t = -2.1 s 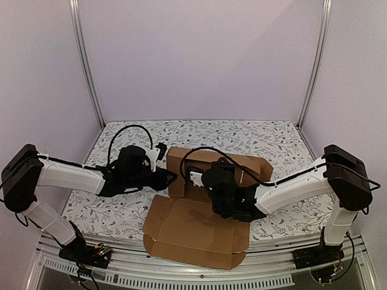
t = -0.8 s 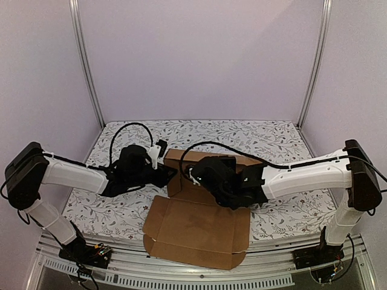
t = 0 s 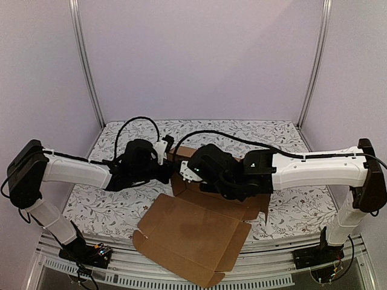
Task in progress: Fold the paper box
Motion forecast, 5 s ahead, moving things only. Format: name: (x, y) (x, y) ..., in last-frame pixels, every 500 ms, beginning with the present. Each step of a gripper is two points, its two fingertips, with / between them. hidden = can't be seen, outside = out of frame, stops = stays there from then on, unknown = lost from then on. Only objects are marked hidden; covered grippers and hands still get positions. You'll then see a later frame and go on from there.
brown cardboard box: (204, 213) (207, 202) (202, 213) (199, 220) (198, 221) stops
robot's left gripper: (177, 165)/(178, 166) (188, 148)/(189, 149) (197, 161)/(198, 162) (201, 169)/(202, 169) (201, 170)/(202, 171) (200, 171)/(200, 172) (197, 174)/(199, 176) stops
robot's right gripper: (206, 176)/(211, 155) (204, 166)/(219, 135) (219, 148)/(238, 125) (217, 143)/(217, 143) (204, 153)/(204, 153) (199, 157)/(199, 157) stops

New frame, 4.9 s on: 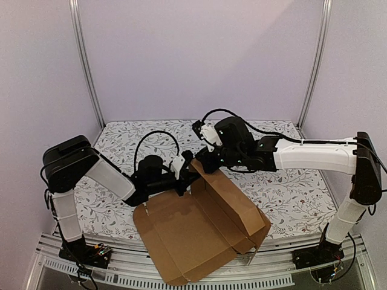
brown cardboard box: (199, 223) (199, 223) (199, 223) (200, 223) (200, 222) (200, 222) (202, 215) (201, 207) (195, 200) (192, 205) (193, 207)
robot's left gripper: (199, 174)/(199, 175) (199, 172)/(202, 175) (199, 172)/(203, 177) (199, 174)/(203, 179) (204, 173)/(205, 174) (204, 174)/(204, 174) (200, 170)/(200, 170) (186, 161)/(186, 162) (166, 160)/(167, 160) (156, 171)/(157, 171) (156, 173)/(157, 173)
robot's right gripper: (196, 157)/(196, 157) (196, 158)/(196, 157) (196, 158)/(196, 158) (198, 158)/(198, 158) (199, 158)/(199, 158) (199, 158)/(199, 158) (203, 162)/(211, 157) (225, 158)/(243, 147) (241, 162)/(261, 151) (248, 152)/(248, 152) (239, 149)/(239, 149)

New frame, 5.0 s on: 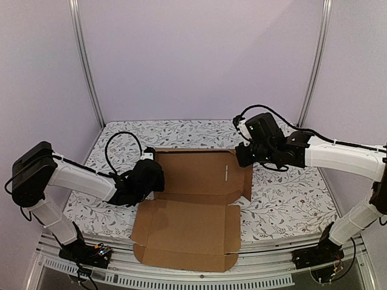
brown cardboard box: (193, 207) (193, 208) (195, 208) (197, 207) (198, 203) (194, 191) (189, 181) (185, 174) (181, 170) (179, 172) (178, 174)
robot's left gripper: (156, 173)/(157, 173) (157, 173)/(157, 173) (158, 175)/(159, 175) (159, 176)/(160, 176) (161, 174)/(162, 174) (155, 166)/(155, 166) (152, 163)/(153, 163) stops
robot's right gripper: (239, 150)/(239, 150) (228, 156)/(228, 156) (222, 159)/(222, 159) (222, 151)/(222, 151) (224, 148)/(224, 148) (238, 151)/(238, 151) (251, 166)/(251, 166) (232, 165)/(232, 165) (225, 150)/(225, 150) (226, 145)/(226, 145) (218, 149)/(218, 149)

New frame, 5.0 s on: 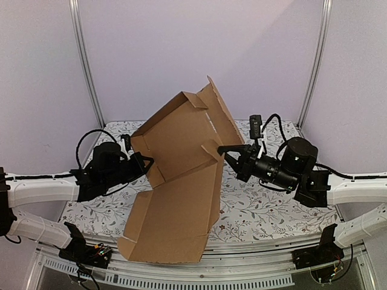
brown cardboard box: (178, 174) (185, 179) (186, 183) (185, 186) (184, 189) (183, 188) (181, 184) (179, 181) (179, 176) (182, 172) (182, 169)
robot's left gripper: (152, 160)/(153, 160) (152, 159)/(153, 159) (153, 157)/(154, 157) (153, 155)/(153, 154) (153, 151)/(154, 151) (154, 150)/(154, 150) (148, 147)/(149, 147) (141, 148)/(142, 148) (138, 149)/(139, 149) (139, 147)/(139, 146) (140, 146)/(141, 146)
robot's right gripper: (218, 150)/(218, 150) (222, 161)/(222, 161) (232, 164)/(233, 163) (252, 178)/(260, 168) (257, 163)/(270, 147) (244, 165)/(254, 147) (248, 172)/(257, 154) (229, 183)/(237, 173) (218, 181)/(223, 178) (226, 183)/(227, 182) (220, 181)/(220, 181)

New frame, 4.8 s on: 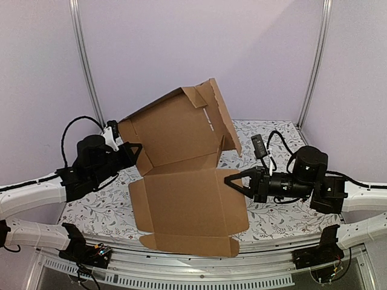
brown cardboard box: (183, 169) (180, 169) (177, 170) (181, 172) (180, 179) (178, 183) (175, 187) (173, 190) stops
robot's left gripper: (140, 146)/(140, 146) (142, 146)/(142, 145) (143, 142)/(144, 142) (144, 140)/(145, 140) (143, 141)/(143, 141) (142, 144)/(143, 144) (141, 147)/(142, 147) (137, 149)/(138, 149) (134, 152)/(135, 152) stops
robot's right gripper: (225, 180)/(225, 180) (209, 184)/(209, 184) (208, 184)/(208, 181) (231, 185)/(234, 170) (253, 173)/(258, 152) (239, 150)/(246, 135) (220, 143)/(225, 133) (205, 143)/(212, 135) (199, 146)/(209, 138) (199, 145)/(212, 137) (202, 145)/(210, 140)

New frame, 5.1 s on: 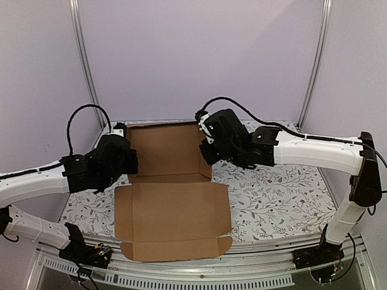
brown cardboard box: (172, 193) (173, 191) (168, 194) (166, 196) (171, 195) (176, 193) (180, 194) (181, 194) (187, 196) (193, 196) (193, 199)
robot's left gripper: (131, 154)/(132, 154) (131, 152)/(132, 152) (129, 153)/(130, 153) (130, 155)/(131, 155) (132, 154)/(133, 154) (134, 153)/(135, 153) (137, 155)/(141, 155) (137, 155)/(152, 154) (129, 154)/(150, 154) (118, 149)/(138, 149) (138, 121)/(156, 122)
robot's right gripper: (204, 145)/(209, 142) (204, 142)/(208, 140) (198, 151)/(206, 147) (196, 161)/(206, 158) (199, 154)/(209, 152) (209, 147)/(210, 146) (212, 148)/(212, 148) (212, 148)/(213, 148) (212, 147)/(212, 147) (207, 145)/(207, 144) (199, 153)/(199, 153)

